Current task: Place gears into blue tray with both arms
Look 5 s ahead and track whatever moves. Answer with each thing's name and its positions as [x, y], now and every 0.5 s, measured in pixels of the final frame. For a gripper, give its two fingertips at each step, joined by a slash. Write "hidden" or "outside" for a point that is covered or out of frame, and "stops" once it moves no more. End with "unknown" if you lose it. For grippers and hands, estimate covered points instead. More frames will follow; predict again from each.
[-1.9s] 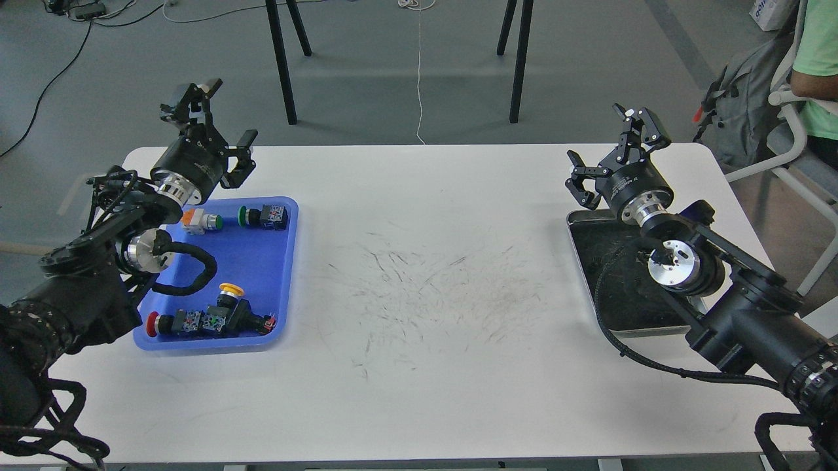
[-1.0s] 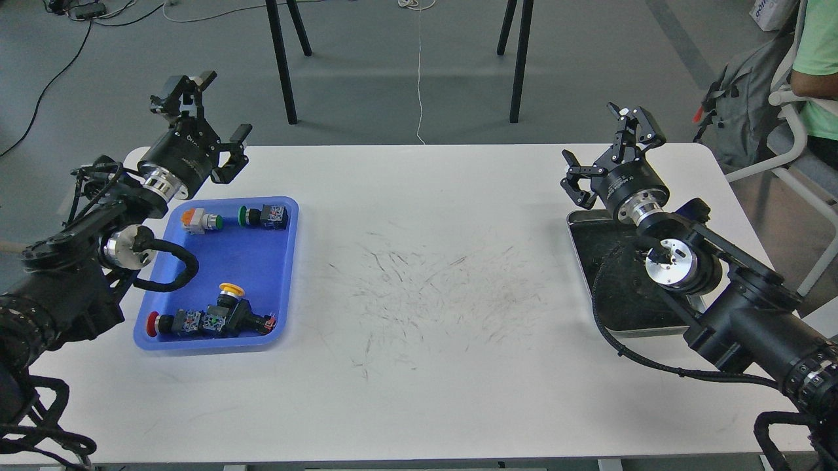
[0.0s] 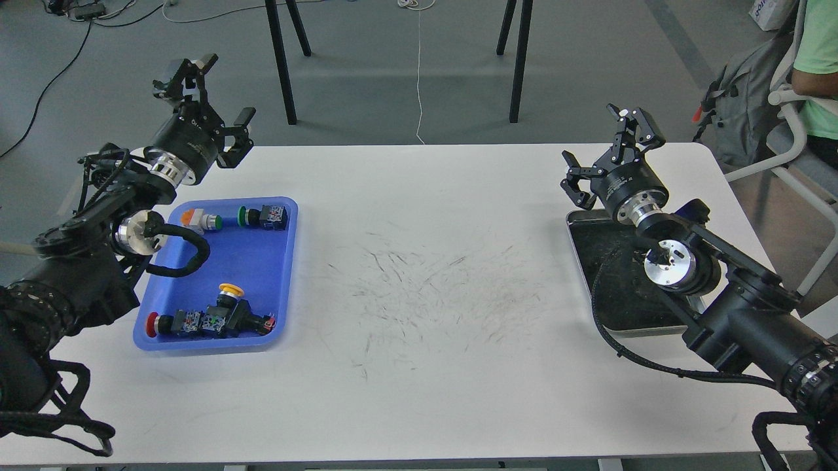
robot's right gripper: [608, 108]/[566, 150] [608, 107]/[566, 149] [602, 111]/[564, 155] [608, 122]/[583, 173] [623, 165]/[630, 215] [604, 192]/[638, 220] [596, 227]/[638, 233] [590, 249]/[633, 239] [582, 269]/[620, 250] [578, 272]/[610, 253] [581, 269]/[616, 249]

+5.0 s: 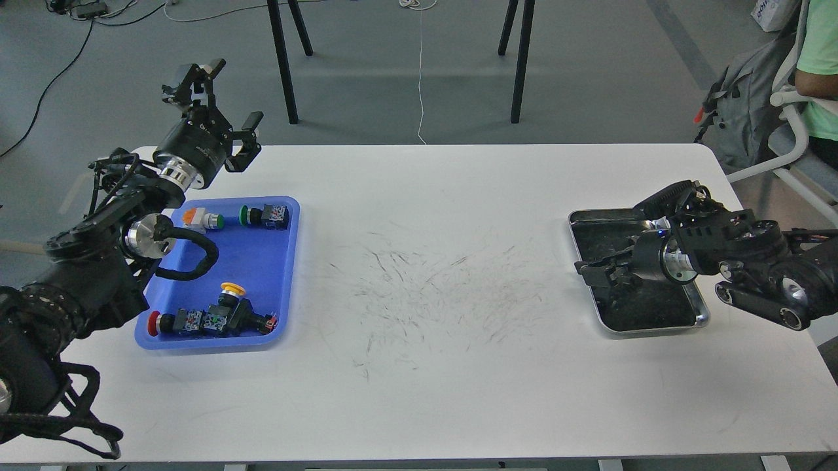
robot's right gripper: [581, 269]/[616, 249] [576, 265]/[612, 244] [575, 260]/[611, 239] [585, 270]/[620, 248] [595, 275]/[629, 252] [600, 270]/[632, 250] [594, 269]/[616, 255] [598, 266]/[606, 260] [586, 260]/[586, 260] [583, 264]/[584, 263] [585, 270]/[586, 270]

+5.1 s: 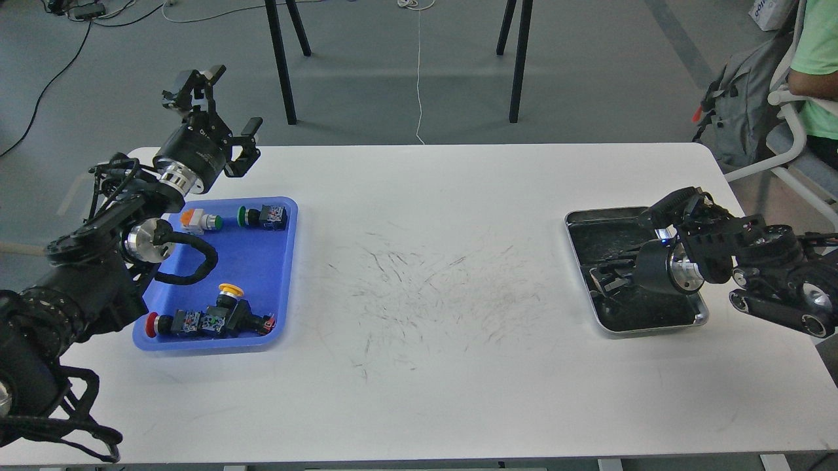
small black gear: [594, 272] [572, 237] [559, 228] [510, 233] [461, 239] [419, 258] [394, 284] [386, 298] stops
robot's left gripper: [220, 71]/[254, 118] [220, 72]/[254, 119] [217, 73]/[251, 120] [207, 72]/[241, 120] [186, 70]/[221, 117] [185, 71]/[220, 118] [176, 68]/[212, 116] [173, 67]/[209, 115] [171, 67]/[208, 115] [173, 72]/[209, 120] [200, 81]/[226, 129]
robot's right gripper: [587, 271]/[588, 271] [573, 239]/[574, 239] [557, 228]/[558, 228] [499, 217]/[500, 217] [451, 231]/[452, 231] [418, 260]/[418, 261] [382, 298]/[383, 299] [379, 299]/[388, 307] [378, 296]/[400, 314] [407, 197]/[421, 229] [506, 90]/[504, 135]

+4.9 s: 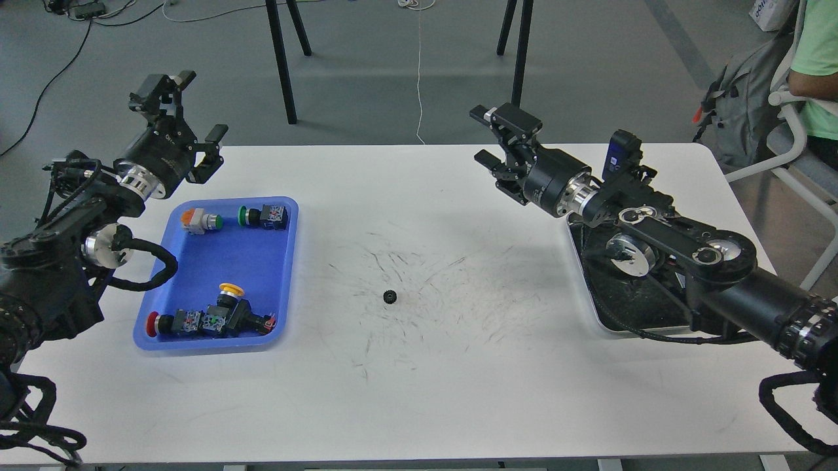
robot's left gripper: [191, 78]/[220, 126] [252, 96]/[258, 143] [259, 37]/[274, 92] [294, 59]/[308, 115] [293, 122]/[294, 172] [317, 158]/[314, 203] [321, 112]/[322, 161] [392, 216]/[362, 233] [396, 237]/[366, 241] [409, 306]/[379, 278] [422, 312]/[397, 276]
robot's right gripper: [477, 109]/[480, 151] [623, 50]/[606, 100] [649, 77]/[631, 125] [647, 94]/[630, 141] [639, 107]/[622, 153] [641, 110]/[624, 155] [641, 120]/[625, 165] stops

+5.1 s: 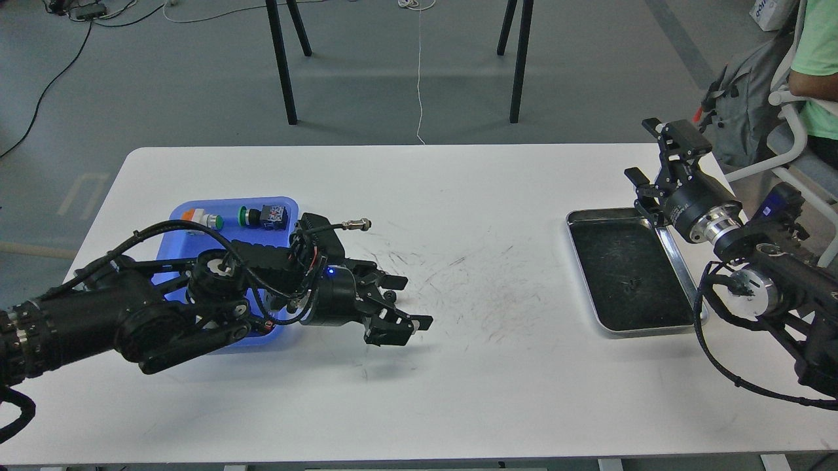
small black gear: [389, 297] [389, 297] [389, 297] [389, 297] [389, 297] [390, 296] [391, 296] [394, 268] [333, 195] [240, 228] [213, 239]
robot's left gripper: [428, 320]/[405, 284] [429, 310]/[408, 276] [415, 296]/[394, 266] [407, 307]/[390, 283] [403, 304]/[390, 283] [405, 307]/[395, 291] [398, 302]/[393, 294] [399, 277]/[396, 273] [333, 195]/[329, 191] [244, 231]/[239, 228] [216, 240]/[211, 238]
robot's right gripper: [646, 122]/[628, 167] [647, 121]/[629, 166] [674, 111]/[647, 156] [670, 114]/[644, 159] [668, 118]/[643, 163] [667, 121]/[643, 166] [663, 125]/[640, 170] stops

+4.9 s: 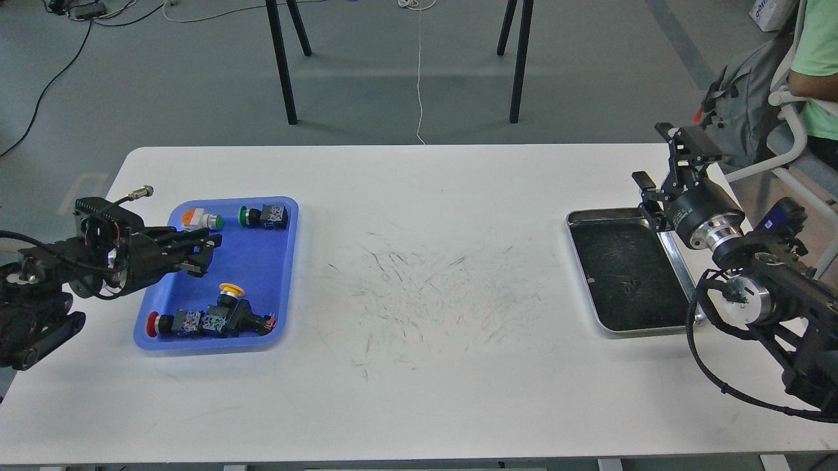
small black gear: [213, 238] [211, 246] [208, 245] [208, 249] [207, 254] stops
robot's left gripper: [217, 238]/[211, 236] [215, 247]/[209, 244] [216, 246]/[201, 240] [207, 213]/[182, 210] [195, 88]/[169, 110] [293, 42]/[280, 79] [368, 65]/[359, 110] [374, 59]/[378, 111] [375, 64]/[379, 114] [369, 63]/[373, 114] [361, 67]/[366, 118]
robot's right gripper: [658, 126]/[636, 170] [658, 126]/[635, 170] [653, 128]/[632, 173] [650, 127]/[629, 172] [644, 127]/[624, 172] [653, 110]/[633, 158] [658, 112]/[651, 160] [639, 193]/[663, 225] [646, 250]/[689, 253] [656, 275]/[699, 270] [634, 278]/[674, 269]

